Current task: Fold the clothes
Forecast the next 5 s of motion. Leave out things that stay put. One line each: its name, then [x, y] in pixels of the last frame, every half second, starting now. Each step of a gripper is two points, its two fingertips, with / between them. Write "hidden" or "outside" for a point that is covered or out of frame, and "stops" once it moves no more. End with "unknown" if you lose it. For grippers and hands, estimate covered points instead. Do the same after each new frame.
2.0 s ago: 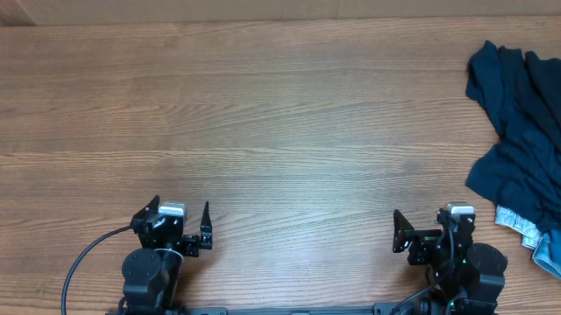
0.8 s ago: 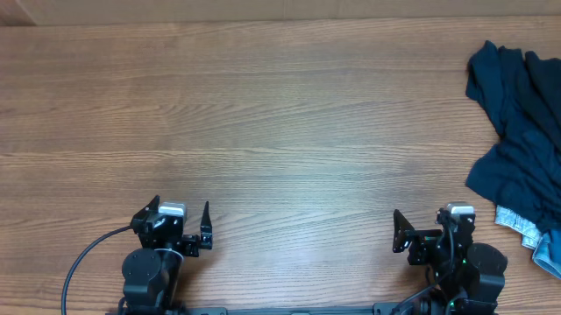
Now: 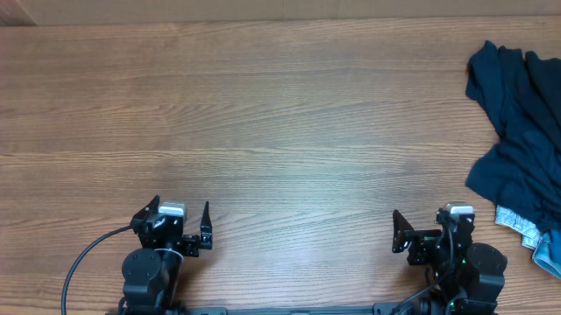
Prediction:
black t-shirt: [543, 114] [543, 114] [543, 114] [543, 114] [543, 114] [543, 114] [542, 111] [536, 98] [386, 68] [328, 93] [371, 83]
navy blue garment: [515, 144] [515, 144] [515, 144] [515, 144] [515, 144] [515, 144] [513, 144] [503, 142] [489, 140] stops
robot's left gripper: [159, 198]/[206, 203] [160, 198]/[206, 203] [159, 198]/[206, 203] [159, 198]/[206, 203] [159, 198]/[206, 203] [159, 198]/[206, 203] [159, 198]/[206, 203] [159, 198]/[206, 203] [159, 198]/[206, 203] [172, 194]/[217, 205] [179, 177]/[226, 201]
robot's right gripper: [395, 212]/[437, 210] [395, 212]/[437, 210] [376, 208]/[414, 185] [401, 167]/[439, 164] [524, 97]/[549, 142] outside outside outside [416, 5]/[416, 5] [355, 31]/[355, 31] [442, 10]/[442, 10]

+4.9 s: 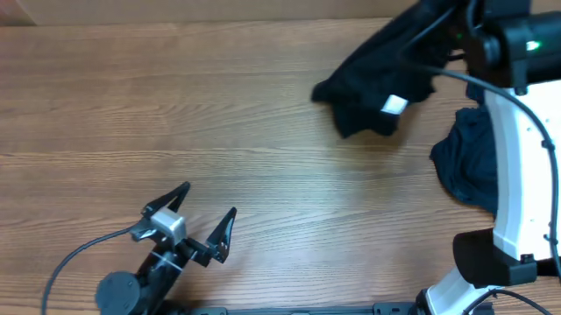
black t-shirt: [386, 73] [314, 119] [316, 94] [300, 114] [285, 134] [275, 145] [275, 145] [269, 144] [240, 137] [211, 129] [205, 128]
robot's left gripper: [190, 183]/[233, 206] [161, 153]/[214, 169] [181, 163]/[227, 176] [197, 158]/[238, 169] [171, 136]/[220, 148] [180, 155]/[220, 158] [197, 151]/[216, 154] [207, 159]/[207, 159] [145, 69]/[145, 69] [132, 50]/[132, 50] [136, 54]/[137, 54]
robot's right gripper: [441, 1]/[441, 1] [321, 56]/[321, 56] [302, 25]/[302, 25] outside [269, 75]/[291, 78] [354, 58]/[391, 71] [361, 64]/[398, 77] [362, 68]/[399, 80] [357, 82]/[397, 89] [313, 139]/[341, 142] [298, 150]/[319, 156]

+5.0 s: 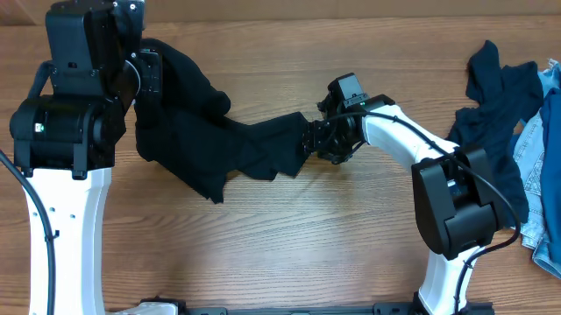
black t-shirt: [205, 128] [219, 121] [261, 103] [337, 110] [389, 139] [388, 141] [387, 142] [387, 142] [368, 119] [324, 105] [286, 103]
robot's left gripper: [136, 54]/[137, 54] [130, 48]/[131, 48] [106, 52]/[106, 52] [64, 82]/[93, 82] [202, 76]/[231, 83] [359, 90]/[372, 102] [365, 97]/[381, 103] [378, 105]/[380, 106] [307, 63]/[307, 63] [144, 28]/[144, 28] [53, 48]/[53, 48]
robot's right gripper: [298, 150]/[319, 156] [341, 123]/[341, 123] [437, 48]/[437, 48] [482, 22]/[482, 22] [462, 24]/[462, 24] [455, 39]/[455, 39] [451, 42]/[451, 42] [450, 42]/[450, 42] [455, 45]/[455, 45] [484, 54]/[484, 54] [513, 63]/[513, 63]

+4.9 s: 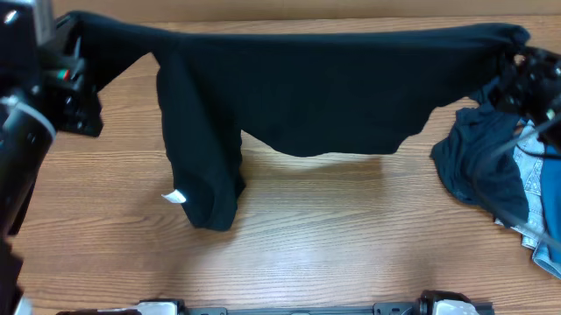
black t-shirt: [286, 96] [286, 128] [296, 146] [310, 147] [310, 147] [309, 147] [297, 134] [295, 131] [284, 126] [264, 119] [256, 116]
robot's left gripper: [72, 26]/[72, 26] [14, 124]/[14, 124] [139, 40]/[140, 40] [129, 34]/[162, 36] [200, 80]/[200, 80] [236, 103]/[236, 103] [165, 76]/[166, 76] [175, 78]/[175, 77] [210, 85]/[210, 85] [156, 60]/[173, 58] [142, 1]/[154, 2]
robot's right gripper: [506, 51]/[506, 51] [499, 91]/[499, 91] [424, 61]/[424, 61] [407, 37]/[439, 50] [395, 94]/[419, 105] [375, 91]/[400, 99] [376, 92]/[399, 100] [376, 92]/[400, 100] [377, 92]/[402, 101] [379, 93]/[405, 102] [362, 152]/[362, 152]

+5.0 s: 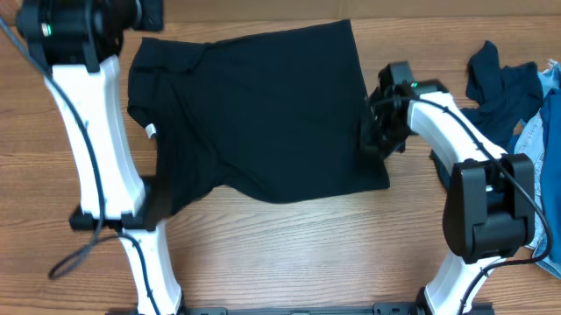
black t-shirt: [256, 116] [259, 120] [261, 122] [261, 122] [252, 129] [240, 137] [240, 137] [249, 142] [261, 149] [256, 147] [251, 146]
robot's left gripper: [142, 1]/[154, 2] [95, 27]/[124, 29] [147, 114]/[169, 116] [159, 185]/[178, 177] [167, 203]/[167, 203] [120, 202]/[120, 201] [122, 205]/[123, 204] [123, 206]/[123, 206] [125, 204]/[131, 199] [169, 178]/[169, 178] [114, 157]/[124, 151]
robot's right gripper: [362, 152]/[362, 152] [377, 193]/[377, 193] [389, 196]/[389, 196] [389, 196]/[389, 196] [388, 196]/[388, 196] [379, 193]/[379, 193] [348, 208]/[367, 214] [363, 225]/[363, 225] [401, 223]/[401, 223] [400, 217]/[400, 217] [399, 217]/[399, 217]

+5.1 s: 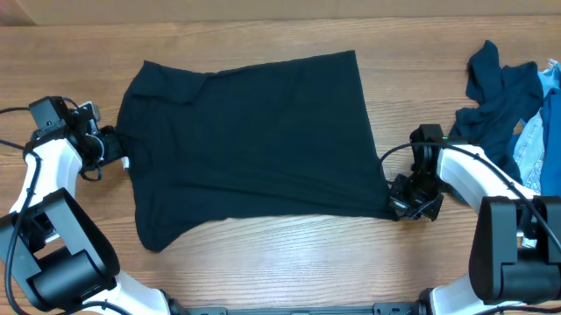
black t-shirt: [251, 147] [251, 147] [251, 135] [246, 135] [244, 135] [244, 135] [245, 135] [234, 141] [231, 143] [234, 142] [237, 140]
robot's left gripper: [110, 152]/[126, 145] [167, 150]/[167, 150] [168, 108]/[170, 108] [150, 110]/[150, 110] [116, 199]/[124, 192] [130, 231]/[145, 207] [134, 205]/[134, 205] [86, 164]/[97, 156] [145, 225]/[158, 208] [152, 211]/[152, 211] [164, 167]/[164, 167]
robot's right gripper: [399, 217]/[400, 217] [389, 172]/[417, 185] [392, 168]/[421, 180] [383, 162]/[410, 173] [383, 165]/[410, 177] [383, 167]/[410, 178] [383, 168]/[410, 178] [383, 168]/[410, 178] [383, 168]/[410, 178] [383, 168]/[410, 178] [382, 175]/[413, 186]

